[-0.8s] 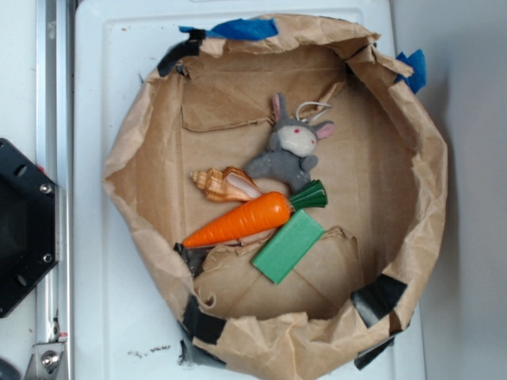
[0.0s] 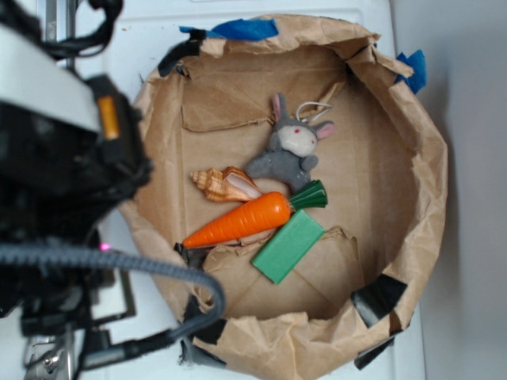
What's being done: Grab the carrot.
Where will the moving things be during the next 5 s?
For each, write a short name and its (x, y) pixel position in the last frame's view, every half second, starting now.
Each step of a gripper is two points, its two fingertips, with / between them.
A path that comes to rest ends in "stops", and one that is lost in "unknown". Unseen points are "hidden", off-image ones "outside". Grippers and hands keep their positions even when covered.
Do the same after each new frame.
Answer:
robot's right gripper: (92, 150)/(113, 274) (147, 166)/(188, 272) (150, 166)/(191, 271) (231, 137)/(276, 214) (199, 166)/(236, 237) (185, 188)/(220, 256) (200, 196)/(234, 262) (215, 199)/(247, 265) (235, 188)/(269, 253) (248, 185)/(279, 249) (263, 200)/(287, 250)

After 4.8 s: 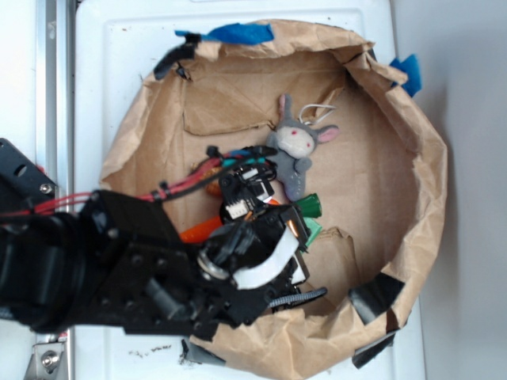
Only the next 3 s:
orange toy carrot: (253, 218) (253, 218) (242, 217) (216, 212) (190, 208) (208, 207) (225, 206)
grey plush bunny: (288, 152) (288, 152) (287, 151) (284, 147) (281, 144) stops
green rectangular block: (289, 246) (289, 246) (289, 249) (288, 255) (287, 260) stops
robot's right gripper: (260, 195)/(286, 252) (262, 203)/(286, 251) (262, 200)/(284, 243) (227, 191)/(246, 236) (202, 190)/(219, 237) (217, 191)/(236, 238) (239, 185)/(261, 235)

